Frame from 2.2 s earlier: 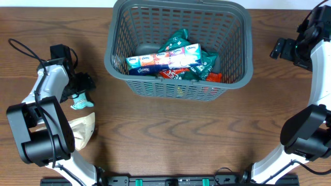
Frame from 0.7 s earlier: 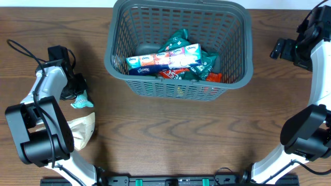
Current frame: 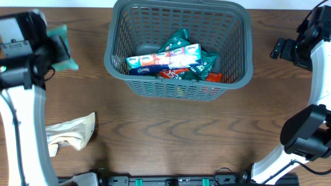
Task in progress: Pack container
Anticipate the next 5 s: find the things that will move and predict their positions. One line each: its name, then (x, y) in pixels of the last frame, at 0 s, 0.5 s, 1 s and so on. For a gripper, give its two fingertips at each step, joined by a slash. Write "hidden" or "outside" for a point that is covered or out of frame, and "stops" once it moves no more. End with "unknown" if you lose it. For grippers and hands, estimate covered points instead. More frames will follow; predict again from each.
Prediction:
small light teal packet: (61, 49) (141, 25) (150, 36) (160, 47) (155, 51) (149, 52) stops
Kleenex tissue multipack: (164, 60) (164, 60) (164, 63) (163, 65) (164, 67) stops
robot's left gripper: (55, 46)/(56, 46) (135, 18)/(136, 18) (173, 37)/(173, 38) (165, 38)/(168, 49) (154, 21)/(166, 46) (91, 16)/(120, 35) (37, 81)/(68, 66) (61, 142)/(63, 113) (75, 152)/(63, 127) (69, 155)/(57, 132) (68, 152)/(59, 130)
robot's right gripper: (274, 56)/(301, 65) (274, 56)/(301, 65) (274, 56)/(301, 65) (274, 56)/(301, 65) (274, 56)/(301, 65) (274, 57)/(300, 66) (274, 56)/(301, 65) (274, 56)/(301, 66) (273, 57)/(299, 66) (269, 56)/(295, 64) (265, 56)/(291, 64)

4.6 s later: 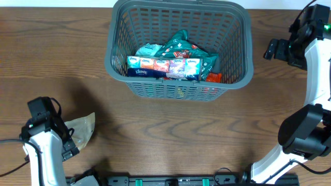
cream pouch: (67, 134) (67, 132) (66, 123) (63, 111) (58, 81) (83, 47) (133, 28) (164, 28) (166, 40) (164, 42) (161, 41)
robot's left gripper: (68, 154)/(57, 131) (68, 150)/(59, 128) (63, 143)/(60, 132) (64, 128)/(64, 126) (48, 78)/(49, 76) (80, 31)/(82, 31) outside/(137, 1) (169, 14)/(170, 17) (169, 35)/(169, 37) (162, 38)/(165, 50) (156, 26)/(167, 50)

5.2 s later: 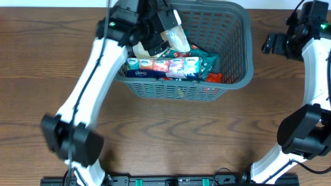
robot's left gripper: (153, 14)/(165, 41) (54, 6)/(89, 10) (40, 35)/(75, 30) (54, 92)/(90, 90) (61, 105)/(96, 105) stops
robot's right gripper: (266, 47)/(293, 53) (285, 5)/(314, 11) (295, 17)/outside (269, 78)/(305, 84) (262, 106)/(296, 112) (257, 118)/(290, 124) (257, 124)/(290, 129) (253, 104)/(288, 105) (238, 100)/(268, 99) (232, 107)/(260, 105) (234, 106)/(262, 106)

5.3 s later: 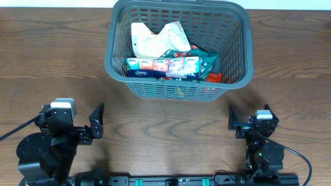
robot's left gripper: (61, 105)/(96, 106) (63, 107)/(97, 108) (88, 109)/(118, 120) (96, 109)/(123, 121) (91, 108)/(118, 115) (83, 109)/(112, 113) stops

